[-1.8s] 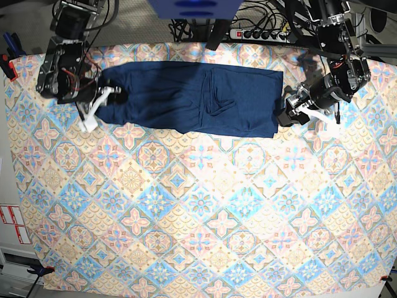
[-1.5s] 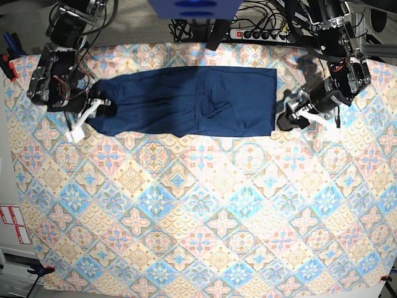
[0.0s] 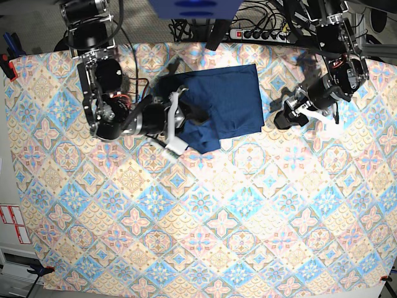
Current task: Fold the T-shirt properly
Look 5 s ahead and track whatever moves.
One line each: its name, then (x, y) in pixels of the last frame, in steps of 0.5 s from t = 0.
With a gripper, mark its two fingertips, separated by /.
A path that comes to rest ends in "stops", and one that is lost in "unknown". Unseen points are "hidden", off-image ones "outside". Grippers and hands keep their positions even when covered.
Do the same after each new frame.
robot's left gripper: (287, 115)/(275, 123) (287, 108)/(274, 115) (286, 108)/(273, 115) (285, 106)/(273, 114) (287, 107)/(274, 115) (286, 108)/(274, 115) (285, 107)/(275, 113) (283, 109)/(276, 113) (280, 110)/(279, 111) stops
robot's right gripper: (200, 110)/(199, 112) (222, 108)/(221, 111) (226, 110)/(219, 123) (201, 112)/(198, 116) (222, 89)/(221, 93) (219, 107)/(218, 112) (191, 119)/(188, 123) (177, 110)/(174, 113) (169, 113)/(166, 116) (154, 112)/(151, 115) (154, 108)/(152, 111)

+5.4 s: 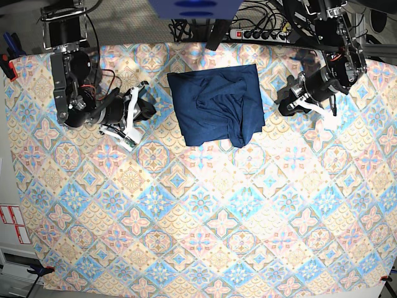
robot's left gripper: (279, 110)/(279, 110) (279, 111)/(279, 111) (279, 112)/(278, 112) (292, 110)/(291, 110) (292, 113)/(292, 113) (268, 112)/(268, 112) (233, 98)/(233, 98) (229, 78)/(229, 78) (280, 66)/(280, 66) (225, 78)/(225, 78) (241, 80)/(241, 80)
robot's right gripper: (148, 105)/(147, 106) (141, 96)/(140, 97) (149, 95)/(148, 96) (183, 109)/(181, 111) (206, 85)/(205, 87) (219, 99)/(219, 101) (195, 132)/(194, 134) (186, 138)/(185, 140) (186, 137)/(185, 139) (183, 137)/(181, 139) (182, 138)/(181, 140)

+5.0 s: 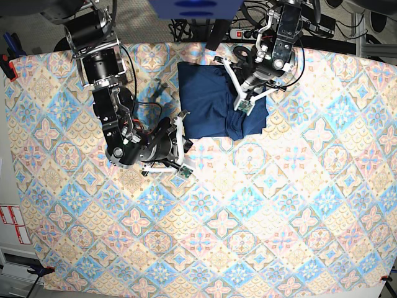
navy blue T-shirt: (222, 101) (240, 95) (242, 93) (243, 93) (243, 93) (243, 93) (244, 93) (248, 94) (252, 94) (256, 95) (260, 95)
robot's left gripper: (241, 80)/(241, 80) (286, 80)/(286, 80) (314, 90)/(313, 90) (309, 88)/(308, 88) (314, 85)/(314, 85) (296, 88)/(295, 88) (257, 84)/(257, 84) (248, 97)/(247, 97) (291, 106)/(291, 106) (320, 109)/(320, 109) (306, 89)/(305, 89)
robot's right gripper: (182, 138)/(181, 140) (184, 137)/(182, 139) (202, 117)/(201, 119) (246, 97)/(246, 100) (257, 95)/(257, 98) (271, 142)/(270, 144) (218, 141)/(217, 143) (215, 132)/(214, 134) (214, 134)/(213, 136) (215, 121)/(215, 123) (239, 96)/(239, 99)

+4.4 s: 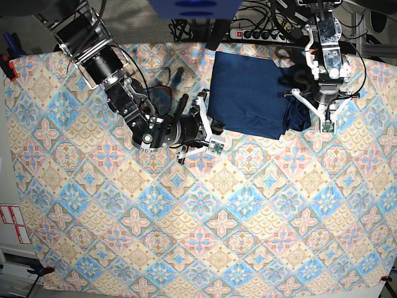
navy blue T-shirt: (256, 95) (259, 95) (263, 94) (260, 96) (257, 97) (254, 99) (252, 100) (240, 114) (231, 124) stops
robot's left gripper: (315, 108)/(315, 108) (316, 97)/(315, 96) (297, 74)/(297, 74) (296, 74)/(295, 74) (287, 72)/(286, 72) (280, 68)/(279, 68) (282, 86)/(281, 86) (260, 115)/(260, 114) (264, 134)/(264, 134) (323, 103)/(323, 103) (315, 94)/(315, 94)
robot's right gripper: (214, 122)/(213, 125) (231, 98)/(230, 101) (262, 108)/(262, 111) (235, 122)/(235, 124) (194, 147)/(193, 149) (217, 136)/(216, 139) (195, 122)/(194, 124) (168, 113)/(167, 115) (164, 125)/(163, 128) (236, 131)/(235, 133) (258, 119)/(257, 121)

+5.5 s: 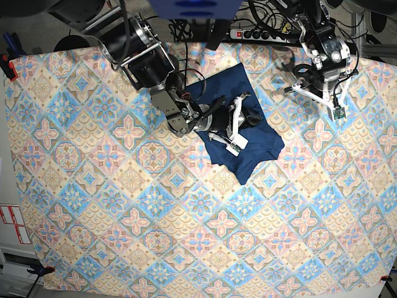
navy blue T-shirt: (233, 122) (213, 131) (181, 146) (175, 149) (176, 148) (177, 148) (177, 148) (172, 148) (146, 150) (131, 151) (131, 151)
robot's left gripper: (315, 95)/(315, 95) (310, 98)/(310, 98) (310, 98)/(310, 98) (309, 99)/(309, 99) stops
robot's right gripper: (251, 111)/(250, 113) (215, 131)/(214, 132) (174, 146)/(172, 147) (202, 141)/(201, 142) (211, 139)/(209, 140) (231, 136)/(230, 137) (232, 152)/(231, 153) (225, 146)/(224, 147) (183, 157)/(182, 157) (168, 165)/(167, 165) (171, 144)/(170, 145)

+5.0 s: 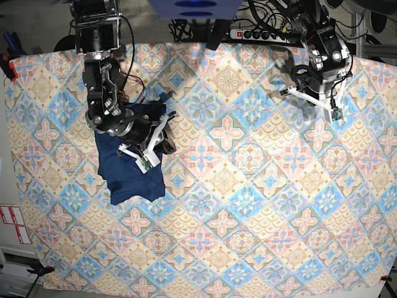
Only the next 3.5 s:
robot's left gripper: (306, 100)/(306, 100) (306, 100)/(306, 100) (306, 100)/(306, 100) (306, 97)/(306, 98) (308, 62)/(308, 62) (299, 12)/(299, 12) outside outside
robot's right gripper: (171, 144)/(170, 145) (150, 129)/(149, 129) (152, 123)/(151, 123) (138, 116)/(137, 116) (94, 67)/(93, 67) (75, 4)/(74, 4) outside outside

